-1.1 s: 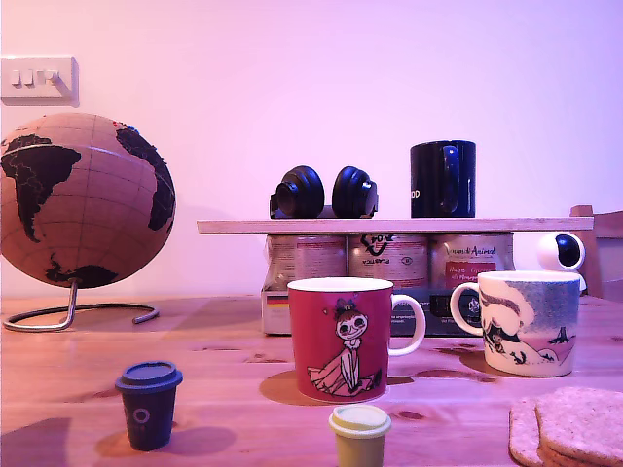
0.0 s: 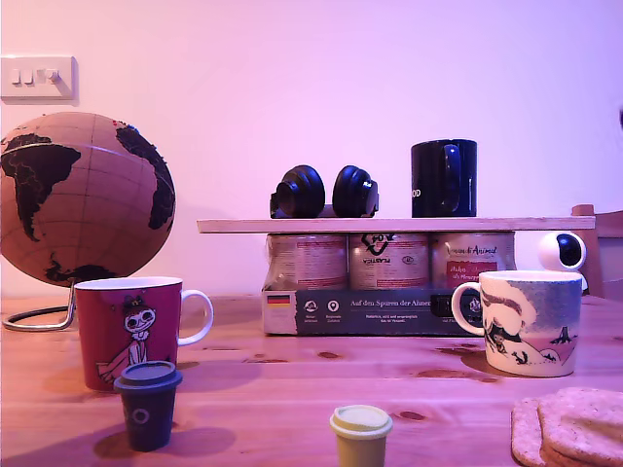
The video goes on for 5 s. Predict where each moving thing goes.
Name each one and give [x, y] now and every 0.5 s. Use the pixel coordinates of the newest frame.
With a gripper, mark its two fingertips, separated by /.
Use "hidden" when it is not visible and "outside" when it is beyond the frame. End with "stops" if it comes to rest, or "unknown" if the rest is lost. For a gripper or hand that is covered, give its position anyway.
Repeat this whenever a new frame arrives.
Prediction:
red mug with cartoon figure: [131, 334] [131, 334] [131, 334] [131, 334] [131, 334] [131, 334] [137, 334] [167, 333] [197, 333] [230, 333] [260, 333]
left gripper: outside outside outside [3, 256]/[9, 250] [21, 296]/[28, 290] [33, 322]/[41, 316] [73, 325]/[81, 320] [109, 325]/[116, 321] [144, 326]/[151, 321] [178, 320]/[184, 315] [207, 314]/[213, 309]
right gripper: [621, 127]/[620, 111] [606, 125]/[602, 105] [594, 144]/[588, 123] [589, 150]/[584, 128] [591, 152]/[585, 131] [592, 153]/[586, 132] [592, 154]/[586, 132] [591, 154]/[586, 133] [591, 155]/[586, 133] [592, 155]/[586, 133] [598, 171]/[591, 151]

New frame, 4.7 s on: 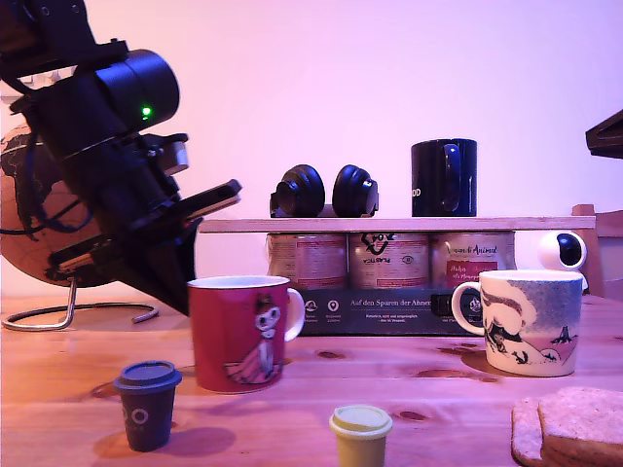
red mug with cartoon figure: [241, 333] [269, 334] [296, 335] [330, 337] stops
left gripper: [189, 317]/[195, 312] [215, 312]/[221, 308] [241, 308]/[247, 304] [263, 288]/[269, 283] [222, 289]/[228, 284] [174, 272]/[181, 267] [99, 201]/[106, 196] [54, 178]/[61, 172] [29, 158]/[35, 152] outside outside
right gripper: [592, 155]/[586, 133] [600, 179]/[594, 159] [609, 203]/[602, 185] [609, 205]/[603, 187] [613, 208]/[607, 190] [621, 213]/[616, 197] [621, 214]/[621, 200] outside outside outside outside

